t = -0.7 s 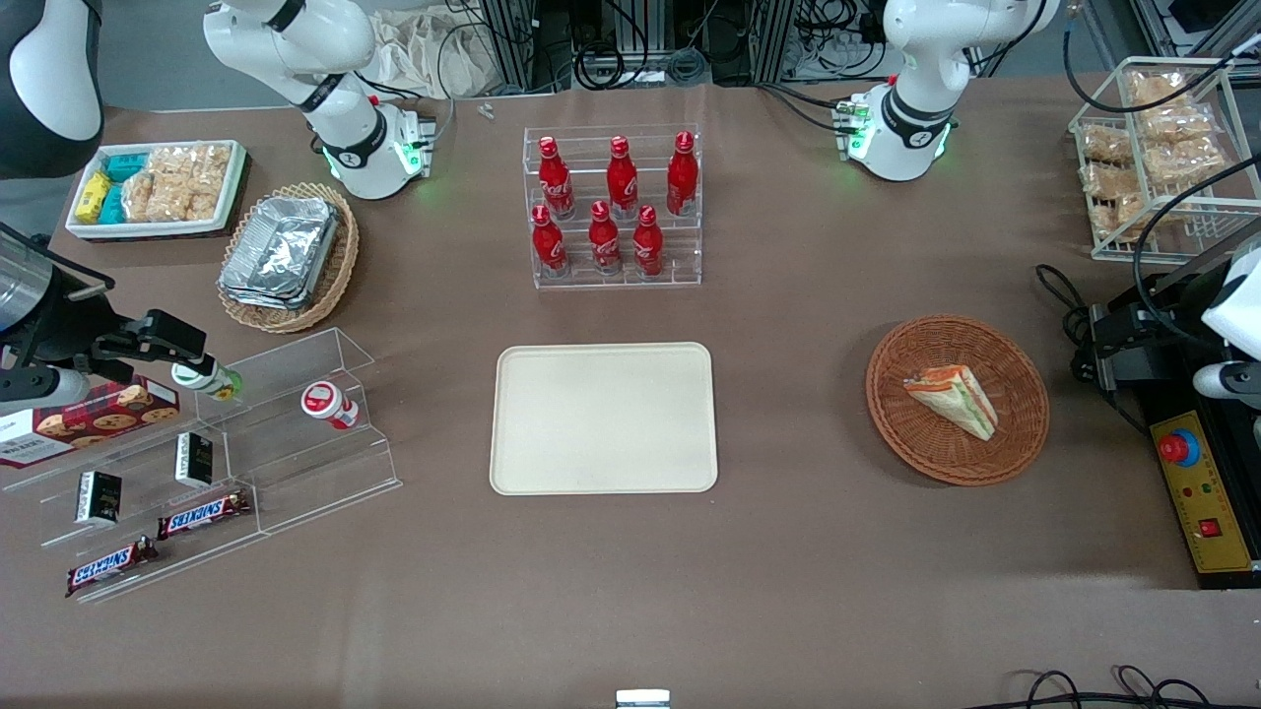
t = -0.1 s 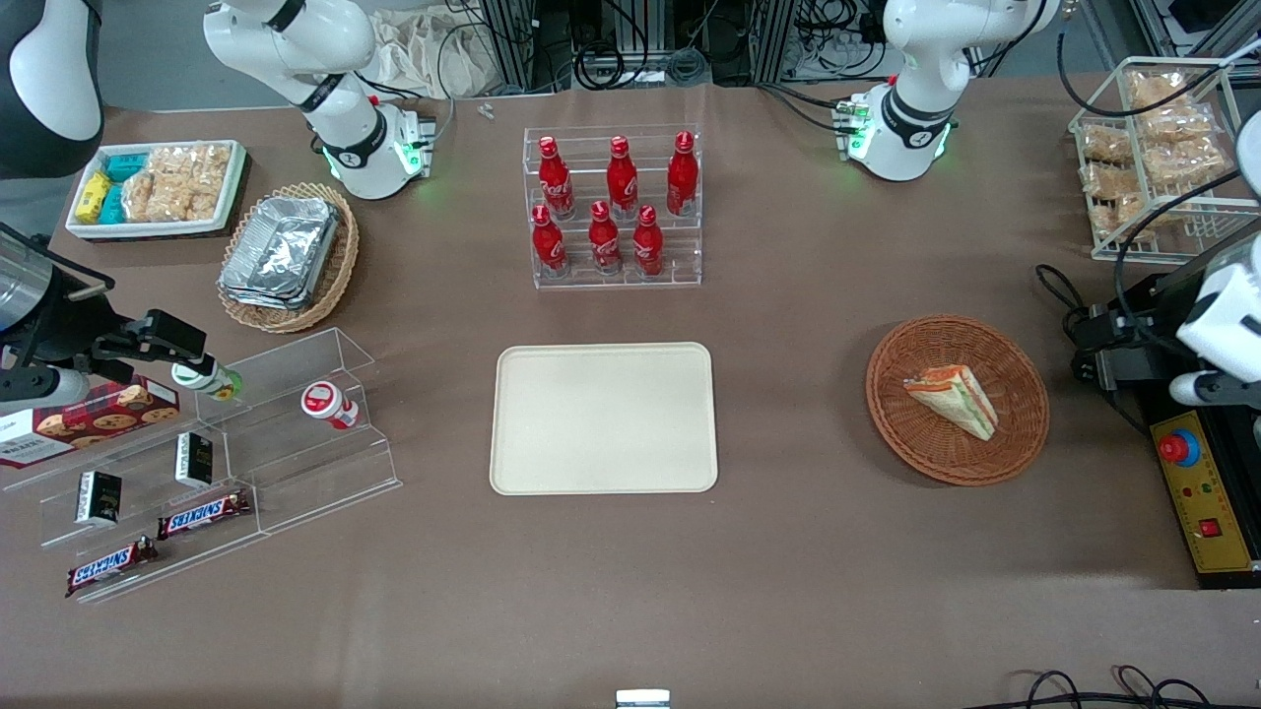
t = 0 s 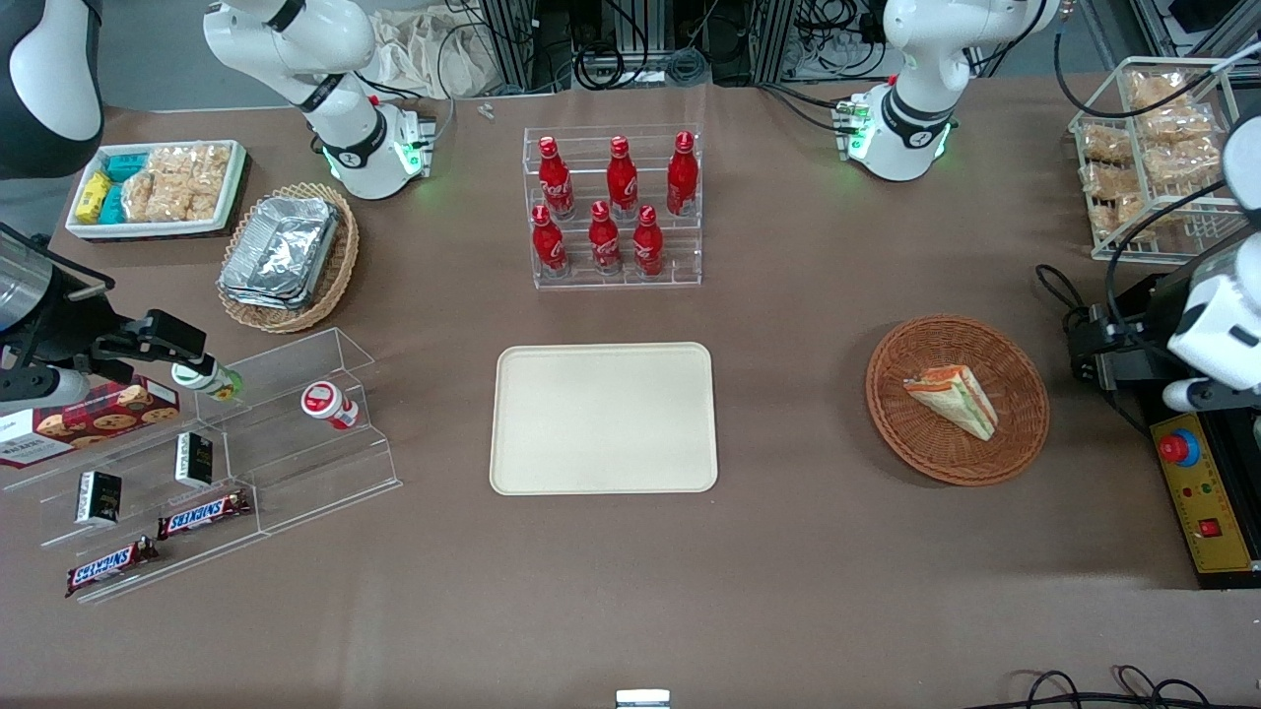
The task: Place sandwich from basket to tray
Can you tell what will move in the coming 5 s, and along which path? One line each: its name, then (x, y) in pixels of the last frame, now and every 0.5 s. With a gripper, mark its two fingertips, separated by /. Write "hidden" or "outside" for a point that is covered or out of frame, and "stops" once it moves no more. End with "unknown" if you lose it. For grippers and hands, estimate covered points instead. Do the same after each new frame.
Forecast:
wrapped triangular sandwich: (954, 400) (954, 400) (954, 400) (954, 400) (951, 400) (970, 378) (985, 354) (920, 348) (811, 351) (746, 381) (700, 412)
gripper: (1072, 356)/(1146, 348) (1005, 391)/(1056, 359) (967, 402)/(1001, 362) (953, 412)/(979, 372) (955, 406)/(967, 386) (965, 383)/(971, 374) (1004, 353)/(1009, 347) (921, 339)/(929, 335) (805, 334)/(813, 333) (729, 357)/(736, 356) (689, 396)/(695, 395)

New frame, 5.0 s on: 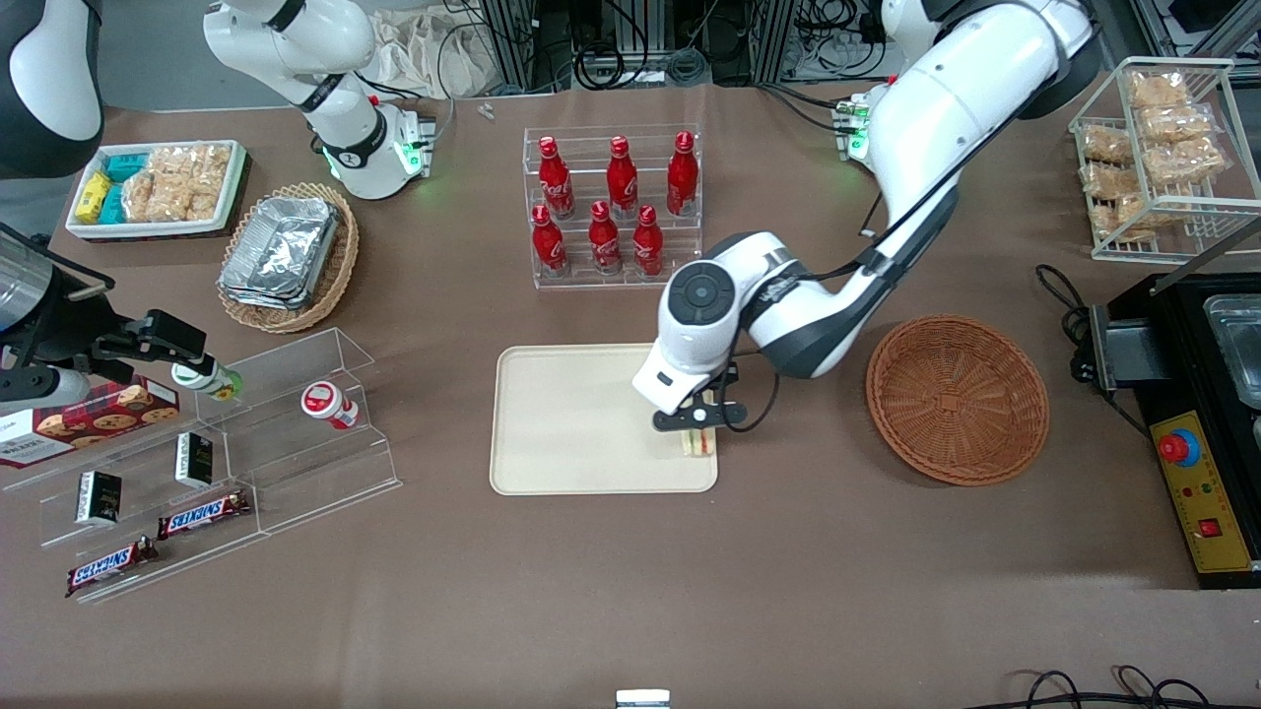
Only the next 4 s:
gripper: (686, 396)/(693, 395) (669, 400)/(686, 398) (707, 398)/(758, 391) (815, 372)/(877, 369) (899, 358)/(976, 354) (934, 361)/(1012, 353) (983, 367)/(1061, 353) (1026, 361)/(1105, 348) (1045, 365)/(1123, 359)

